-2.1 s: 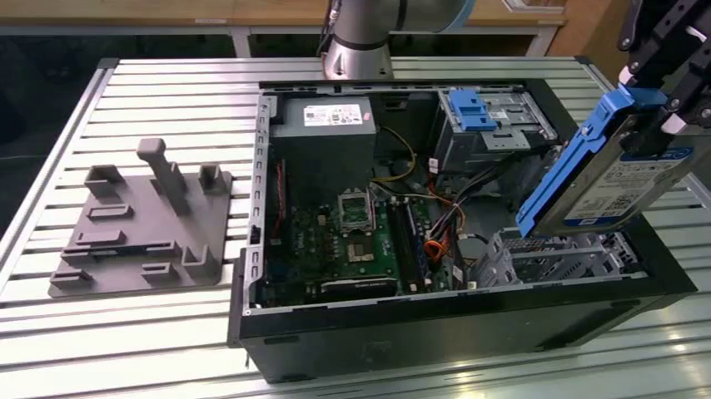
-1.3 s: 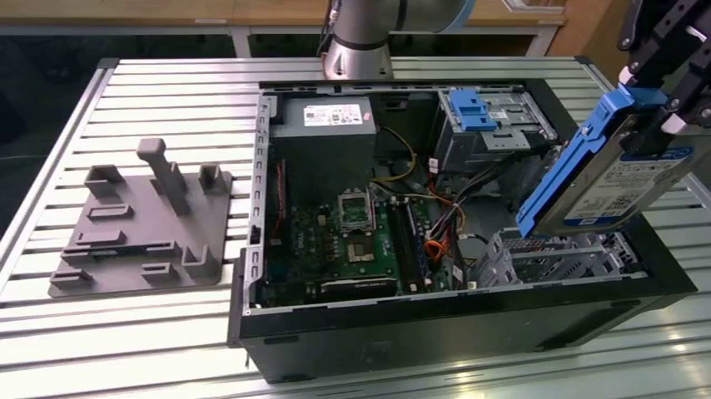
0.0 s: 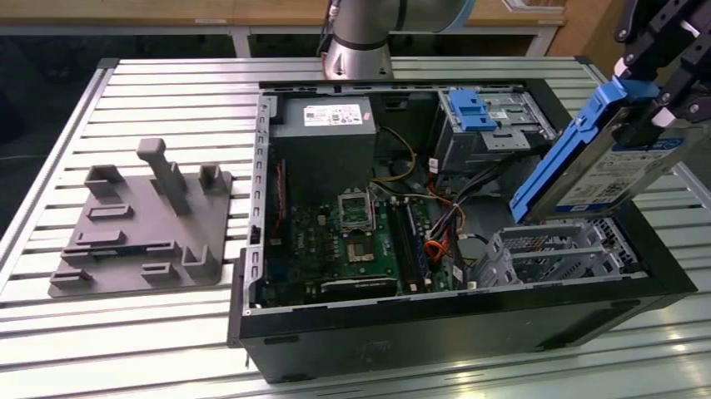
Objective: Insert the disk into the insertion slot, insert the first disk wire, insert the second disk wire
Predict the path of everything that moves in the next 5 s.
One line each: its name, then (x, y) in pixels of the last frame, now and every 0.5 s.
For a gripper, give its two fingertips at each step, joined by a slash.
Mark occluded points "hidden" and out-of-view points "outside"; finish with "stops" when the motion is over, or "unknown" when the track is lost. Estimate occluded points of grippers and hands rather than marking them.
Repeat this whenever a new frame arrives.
gripper: (606, 113)/(625, 138) (605, 112)/(623, 137) (606, 111)/(624, 137) (612, 111)/(631, 136) (613, 113)/(632, 138) (613, 115)/(631, 140) (612, 117)/(630, 142) (611, 119)/(629, 144) (610, 122)/(628, 147) (609, 125)/(626, 149) (607, 128)/(624, 152)

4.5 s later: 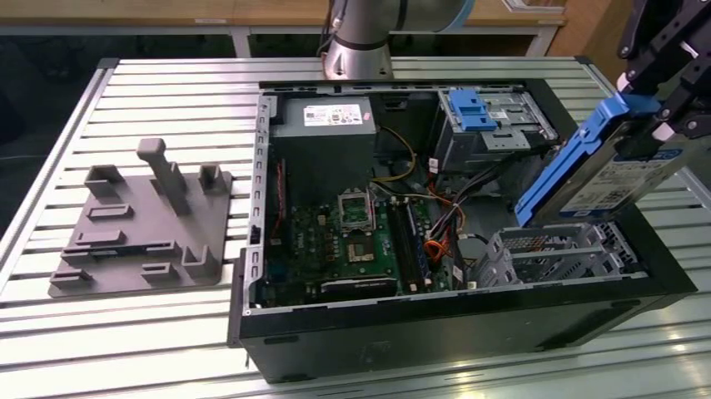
hard disk in blue caddy: (610, 164) (609, 167) (608, 169) (608, 169) (606, 172) (605, 175) (604, 178) (601, 181) (599, 184) (596, 187) (594, 189)
gripper: (609, 125)/(626, 149) (607, 128)/(624, 152) (606, 130)/(623, 154) (605, 131)/(622, 155) (604, 134)/(621, 158) (602, 136)/(619, 161) (601, 139)/(618, 164) (599, 144)/(615, 168) (595, 148)/(611, 173) (592, 151)/(608, 176) (590, 153)/(606, 178)

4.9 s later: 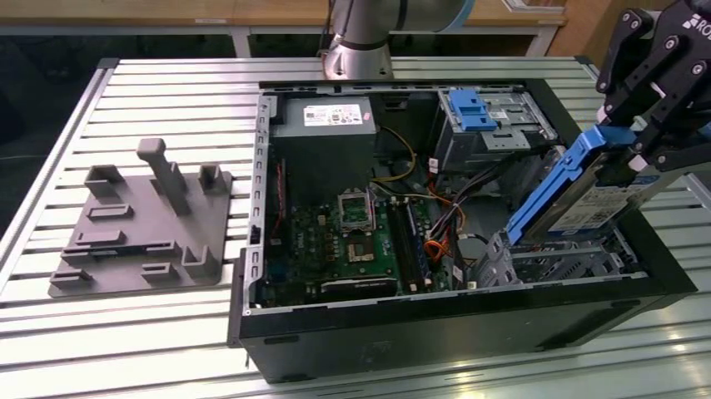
hard disk in blue caddy: (594, 188) (593, 191) (590, 194) (586, 199) (583, 204) (579, 209) (563, 227) (548, 245) (532, 263) stops
gripper: (591, 153)/(606, 177) (588, 155)/(604, 180) (586, 158)/(601, 182) (583, 163)/(597, 187) (578, 168)/(593, 192) (573, 175)/(587, 199) (568, 182)/(581, 205) (563, 186)/(577, 213) (559, 180)/(582, 221) stops

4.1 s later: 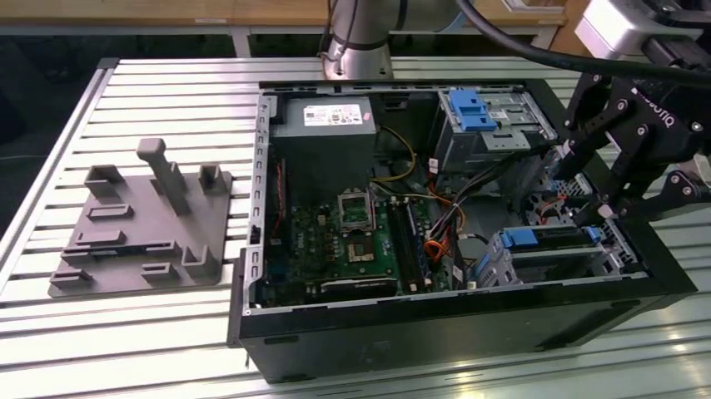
gripper: (559, 180)/(582, 221) (559, 180)/(582, 221) (559, 180)/(582, 221) (559, 180)/(582, 221) (561, 186)/(586, 226) (567, 195)/(595, 233) (575, 195)/(603, 233) (576, 196)/(603, 234) (580, 196)/(607, 234) (587, 198)/(614, 235) (591, 197)/(619, 233)

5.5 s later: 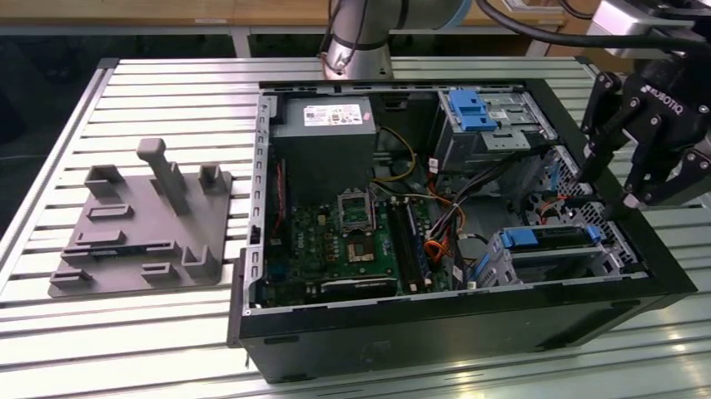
gripper: (584, 184)/(610, 217) (580, 178)/(605, 210) (580, 178)/(604, 209) (574, 177)/(597, 206) (577, 186)/(589, 202) (578, 189)/(591, 205) (581, 196)/(588, 205) stops

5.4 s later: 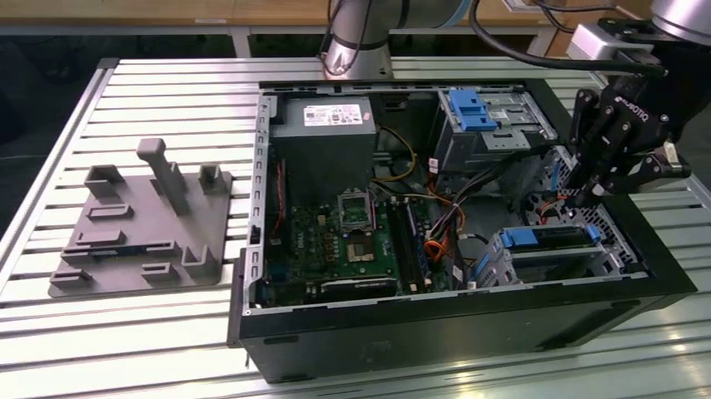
gripper: (571, 191)/(582, 207) (569, 193)/(580, 209) (568, 194)/(579, 209) (568, 195)/(578, 209) (573, 200)/(576, 205) (573, 201)/(576, 205) (567, 201)/(570, 205) (567, 202)/(570, 207) (569, 206)/(572, 210) stops

